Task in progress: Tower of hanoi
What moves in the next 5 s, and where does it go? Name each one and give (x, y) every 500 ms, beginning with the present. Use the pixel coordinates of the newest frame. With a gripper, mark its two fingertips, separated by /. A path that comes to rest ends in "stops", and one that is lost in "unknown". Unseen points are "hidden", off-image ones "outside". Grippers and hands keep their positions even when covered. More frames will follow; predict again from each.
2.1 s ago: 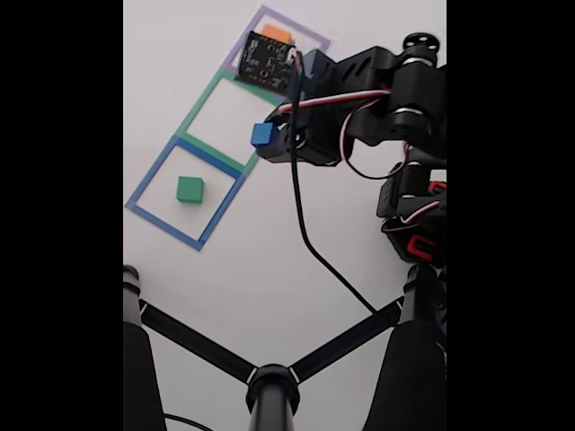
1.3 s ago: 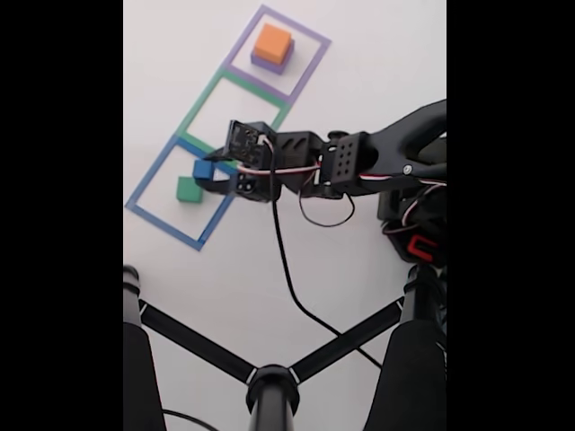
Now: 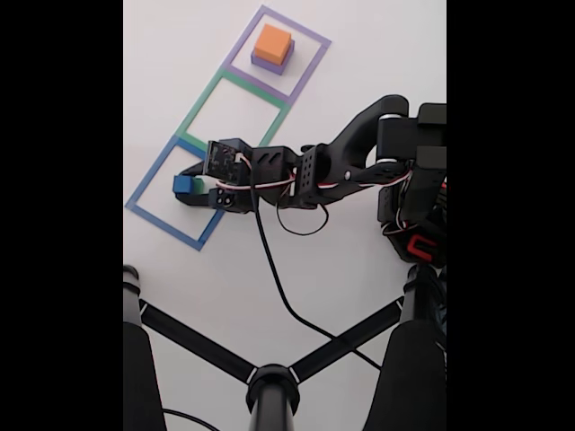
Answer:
black robot gripper: (181, 174)/(175, 196) (179, 174)/(174, 198) (175, 163)/(168, 201) (221, 122)/(213, 154) (281, 74)/(271, 96) (325, 37)/(314, 52) (328, 28)/(309, 47) (312, 35)/(273, 62) (311, 29)/(262, 63) (299, 25)/(251, 61) (288, 23)/(243, 59)

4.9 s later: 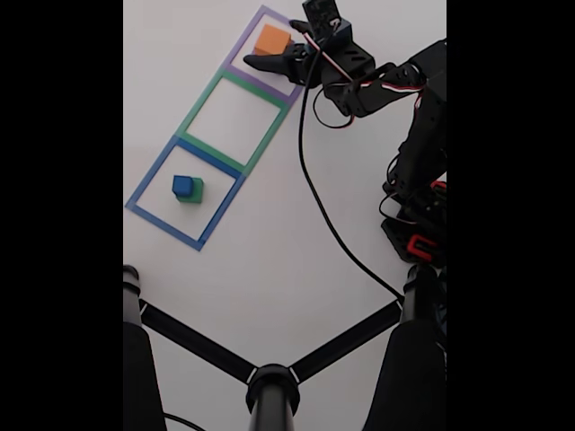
orange cube: (273, 44) (273, 44) (273, 43) (274, 40) (285, 32) (300, 35) (302, 68) (269, 100) (254, 124) (249, 126) (242, 122)
black robot gripper: (289, 22)/(243, 58) (282, 26)/(239, 61) (280, 26)/(249, 48) (284, 27)/(255, 47) (294, 16)/(265, 41) (310, 14)/(280, 48) (316, 45)/(283, 84) (280, 82)/(252, 114) (259, 106)/(239, 138) (253, 109)/(233, 138) (245, 104)/(226, 134)

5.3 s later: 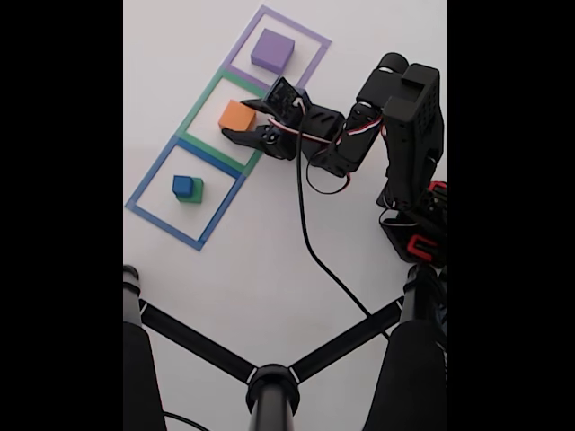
black robot gripper: (240, 101)/(222, 131) (239, 97)/(216, 136) (239, 75)/(220, 101) (290, 81)/(279, 100) (315, 98)/(309, 112) (288, 123)/(283, 145) (243, 137)/(235, 180) (210, 150)/(201, 203) (195, 158)/(188, 211) (180, 166)/(174, 218) (178, 171)/(172, 215)

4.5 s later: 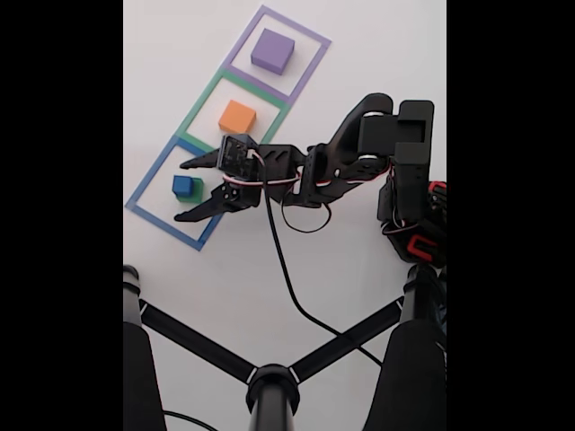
blue cube: (183, 186) (183, 186) (182, 185) (178, 182) (215, 137) (253, 93) (276, 67) (296, 47) (283, 51) (276, 47) (275, 44)
black robot gripper: (180, 166)/(174, 218) (178, 171)/(172, 215) (178, 172)/(173, 198) (174, 170)/(169, 193) (215, 123)/(205, 150) (256, 76)/(241, 107) (282, 52)/(264, 80) (304, 34)/(283, 56) (289, 41)/(270, 57) (281, 37)/(263, 52) (280, 35)/(263, 49)

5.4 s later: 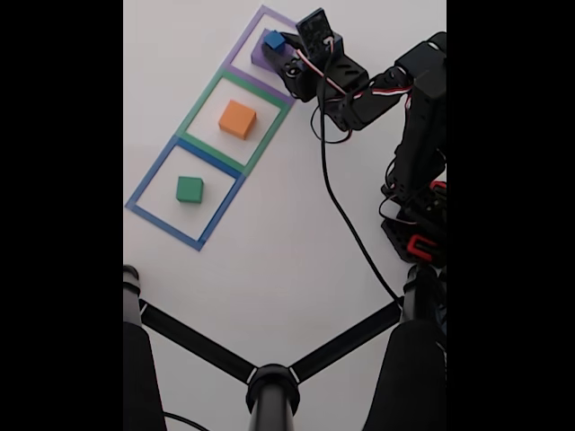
black robot gripper: (279, 33)/(262, 47) (282, 26)/(254, 47) (277, 16)/(252, 35) (272, 32)/(260, 47) (266, 73)/(254, 101) (260, 114)/(249, 156) (246, 145)/(235, 198) (224, 157)/(215, 211) (203, 163)/(195, 218) (186, 169)/(180, 220) (186, 170)/(180, 201)

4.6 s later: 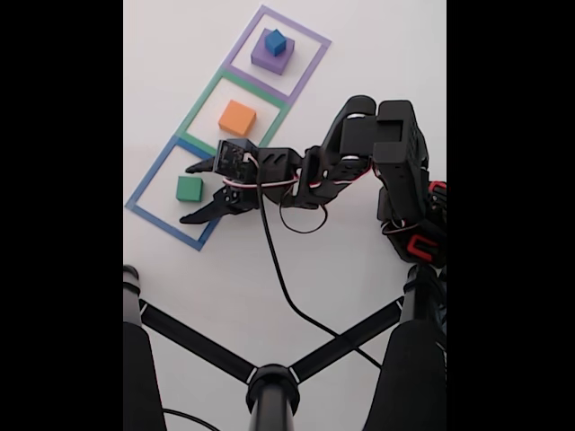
green cube: (190, 189) (190, 184) (189, 181) (221, 136) (254, 92) (262, 78) (253, 94) (239, 103) (236, 107) (236, 110) (237, 112)
black robot gripper: (185, 171)/(180, 220) (186, 170)/(180, 197) (185, 166)/(178, 195) (221, 119)/(209, 153) (258, 71)/(240, 110) (270, 62)/(249, 92) (258, 79)/(239, 105) (241, 87)/(224, 113) (238, 91)/(221, 116) (238, 95)/(221, 118) (239, 97)/(223, 120)

